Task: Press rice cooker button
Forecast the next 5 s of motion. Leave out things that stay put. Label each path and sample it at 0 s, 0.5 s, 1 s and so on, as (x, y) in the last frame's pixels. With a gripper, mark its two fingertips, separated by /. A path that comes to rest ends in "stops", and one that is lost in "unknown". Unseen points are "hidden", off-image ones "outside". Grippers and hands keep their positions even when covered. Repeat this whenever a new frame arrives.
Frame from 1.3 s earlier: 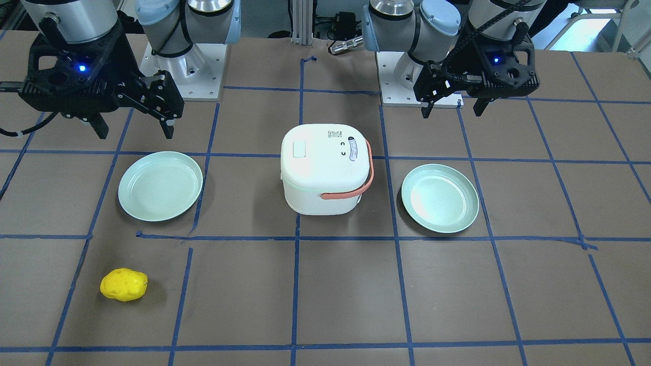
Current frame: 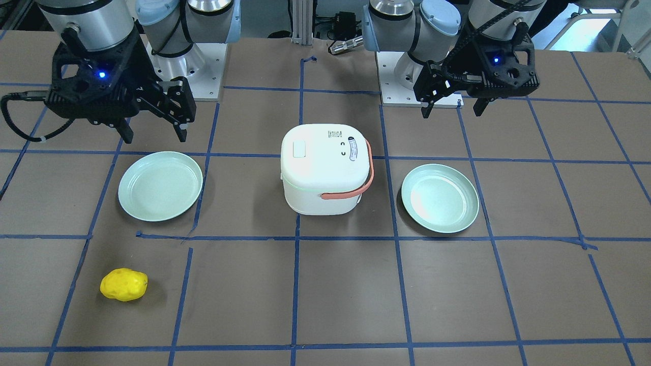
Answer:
white rice cooker lid: (324, 156) (324, 156) (324, 156) (324, 156) (324, 156) (324, 156) (324, 155) (324, 154) (330, 150) (366, 128) (369, 127)
robot's right gripper: (183, 138)/(129, 138) (225, 147)/(210, 148) (266, 151)/(264, 152) (283, 151)/(283, 151) (295, 154)/(295, 154) (296, 153)/(296, 153) (296, 153)/(295, 153) (296, 154)/(296, 154) (289, 155)/(289, 155) (260, 154)/(244, 152) (229, 152)/(176, 147)

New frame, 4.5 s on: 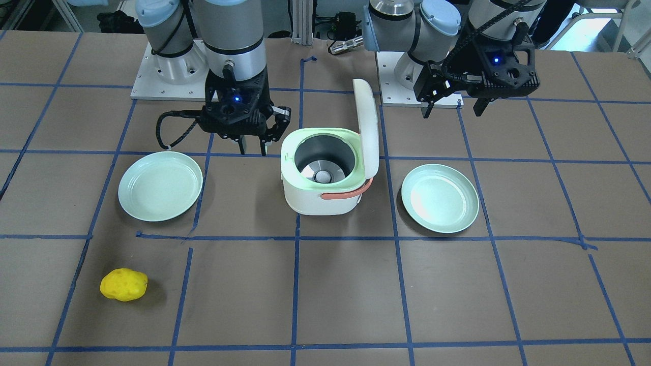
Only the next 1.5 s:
robot's right gripper: (262, 154)/(247, 153) (230, 152)/(178, 147) (203, 155)/(145, 150) (190, 152)/(131, 150)

